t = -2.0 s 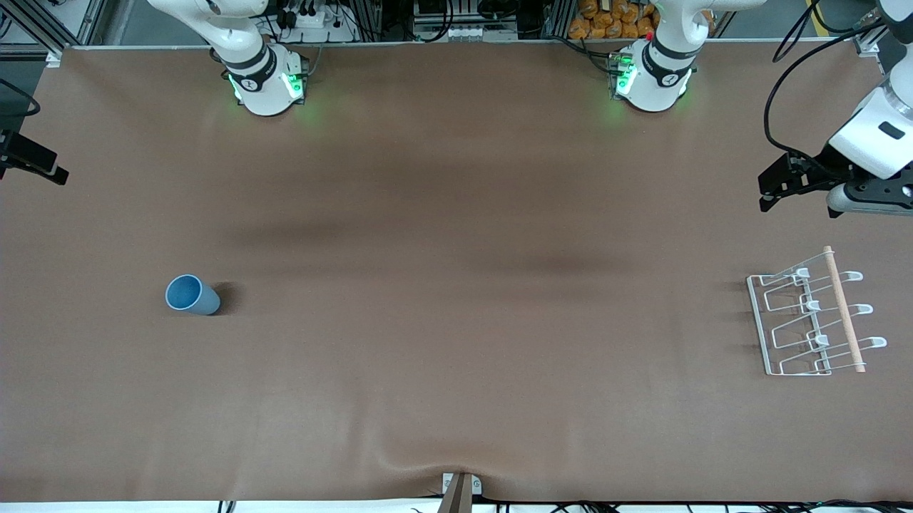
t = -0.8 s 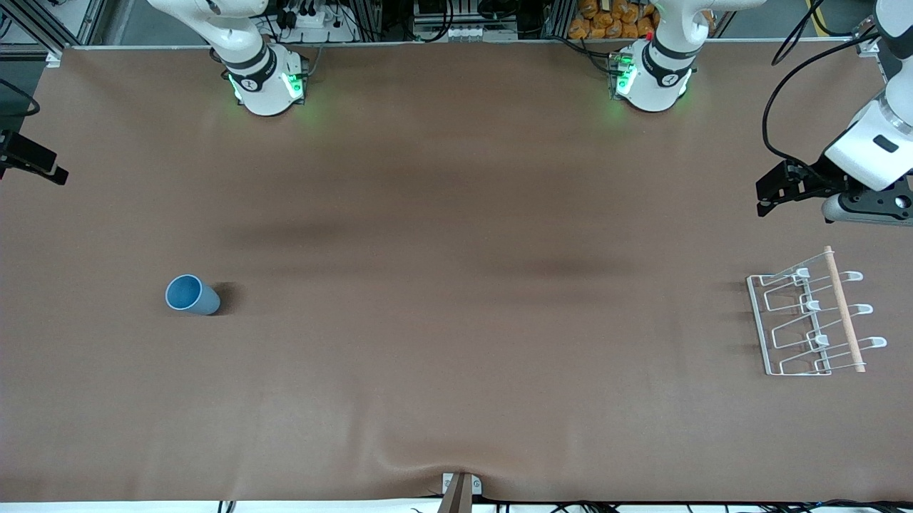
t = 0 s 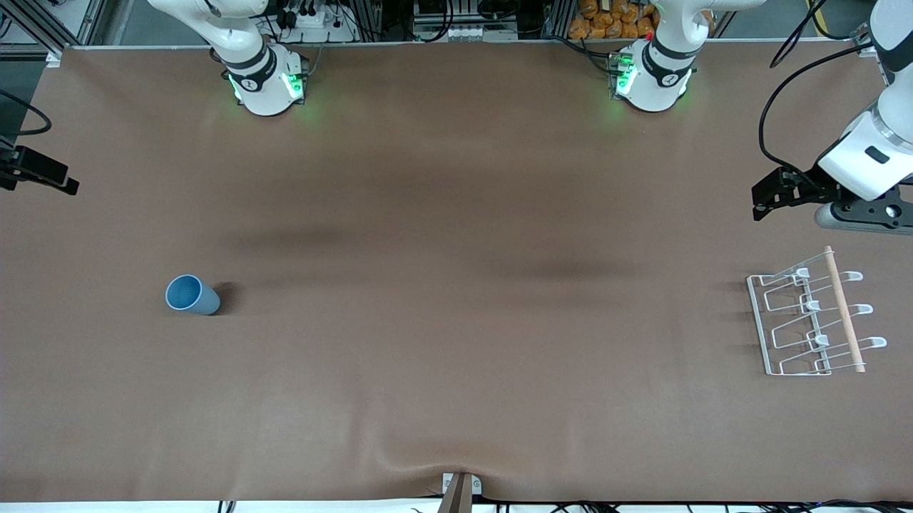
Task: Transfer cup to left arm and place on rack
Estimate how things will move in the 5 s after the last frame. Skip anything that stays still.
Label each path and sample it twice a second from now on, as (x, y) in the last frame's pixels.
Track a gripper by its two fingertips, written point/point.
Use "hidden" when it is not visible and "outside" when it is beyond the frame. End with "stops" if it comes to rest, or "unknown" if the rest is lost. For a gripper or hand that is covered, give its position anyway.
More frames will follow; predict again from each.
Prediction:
blue plastic cup: (193, 295) (193, 295) (193, 295) (193, 295) (193, 295) (193, 295) (193, 295) (196, 290) (197, 283) (201, 274) (246, 268)
robot's left gripper: (757, 217)/(817, 222) (757, 217)/(818, 222) (758, 217)/(819, 223) (757, 219)/(816, 224) (756, 220)/(815, 225) (752, 223)/(811, 228) (750, 223)/(808, 229) (751, 224)/(809, 229) (749, 227)/(805, 233) (719, 219)/(759, 215) (677, 205)/(700, 179)
robot's right gripper: (18, 185)/(75, 189) (56, 212)/(107, 216) (86, 252)/(131, 257) (119, 275)/(160, 281) (139, 284)/(177, 289) (150, 283)/(187, 288) (161, 285)/(189, 289) (178, 287)/(180, 287) (177, 284)/(180, 285) (186, 270)/(188, 270) (233, 265)/(235, 265)

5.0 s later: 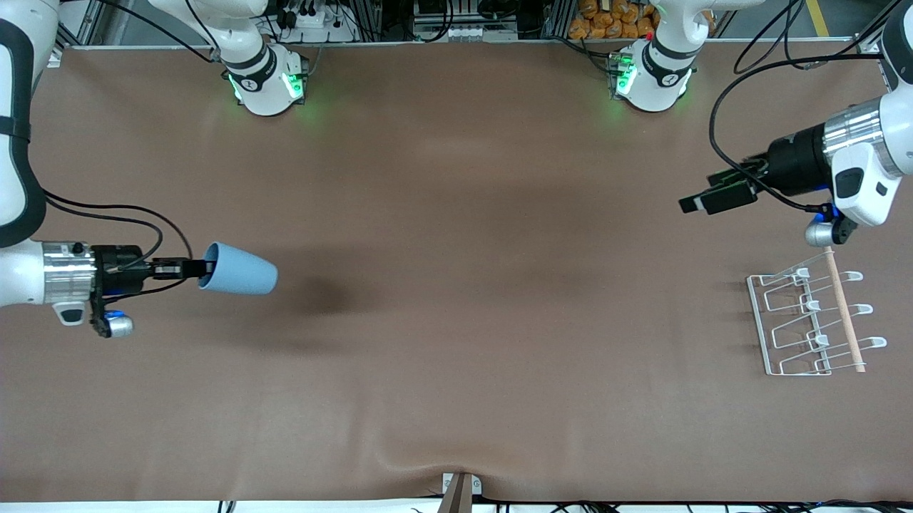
blue plastic cup: (237, 269) (339, 258) (394, 251) (447, 244) (474, 234) (488, 222) (492, 222) (494, 222) (506, 228) (543, 236) (590, 244)
robot's left gripper: (681, 206)/(706, 182) (634, 205)/(647, 161) (592, 230)/(602, 176) (548, 243)/(556, 188) (525, 255)/(535, 204) (511, 262)/(520, 212) (497, 257)/(508, 209) (491, 252)/(499, 216) (502, 258)/(511, 224) (556, 269)/(567, 237) (595, 273)/(611, 244)
robot's right gripper: (228, 266)/(229, 266) (325, 259)/(327, 259) (381, 264)/(383, 264) (436, 252)/(439, 251) (463, 218)/(466, 218) (471, 217)/(473, 217) (480, 220)/(482, 220) (479, 221)/(482, 221) (470, 222)/(487, 222) (421, 233)/(454, 237) (315, 243)/(354, 242)

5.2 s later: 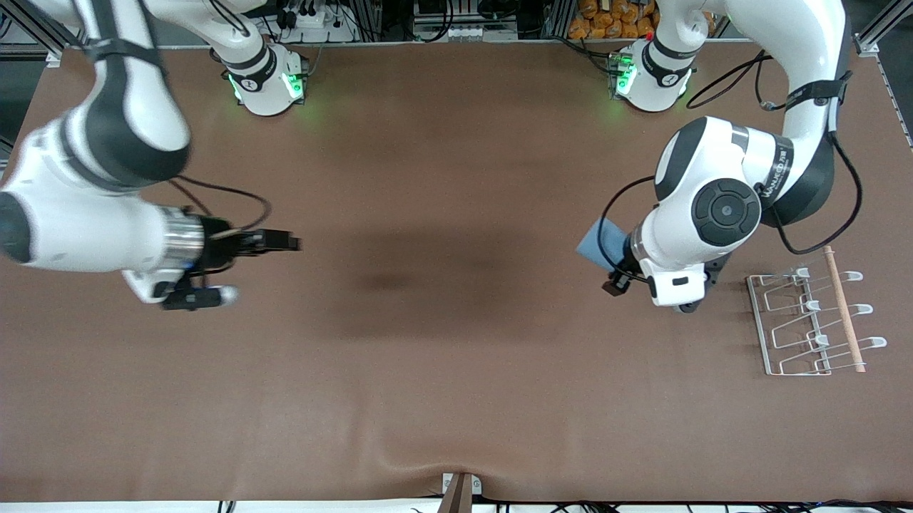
blue plastic cup: (606, 247) (652, 252) hidden hidden hidden (874, 268) (863, 270) (845, 275) (830, 280) (820, 283) (809, 284)
robot's left gripper: (613, 276)/(632, 249) (666, 286)/(690, 261) (716, 287)/(742, 262) (783, 309)/(810, 284) (843, 291)/(867, 263) (868, 288)/(890, 258) (857, 291)/(878, 261) (848, 295)/(868, 265) (838, 299)/(857, 270) (831, 301)/(849, 273) (825, 304)/(849, 266)
robot's right gripper: (258, 250)/(297, 244) (101, 219)/(151, 214) (24, 171)/(81, 176) (25, 159)/(82, 167) (28, 158)/(84, 165) stops

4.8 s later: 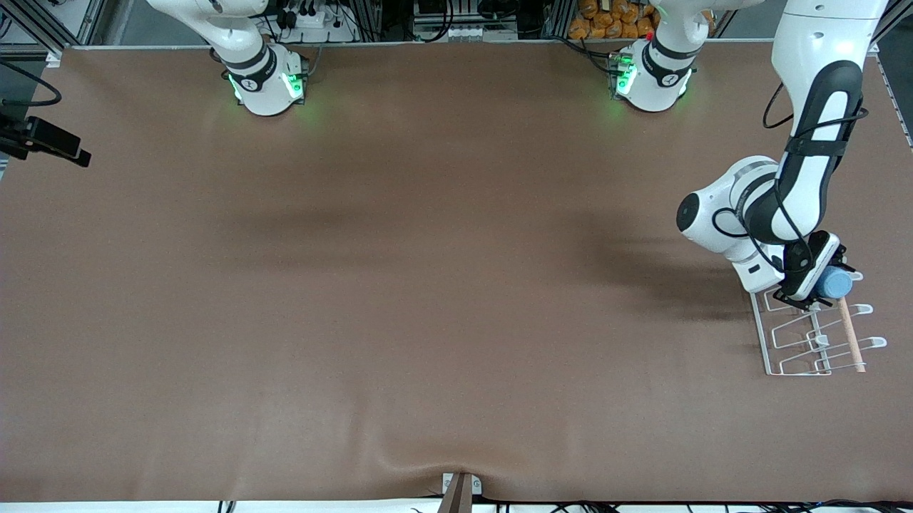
blue plastic cup: (819, 284) (794, 284) (785, 284) hidden hidden hidden (785, 284) stops
robot's left gripper: (829, 302)/(849, 271) (828, 305)/(853, 265) (819, 313)/(850, 273) (809, 324)/(847, 285) (795, 324)/(840, 289) (781, 317)/(837, 290) (733, 277)/(789, 264) (746, 225)/(800, 223) (730, 206)/(788, 206) (737, 206)/(797, 206) (747, 208)/(806, 206)

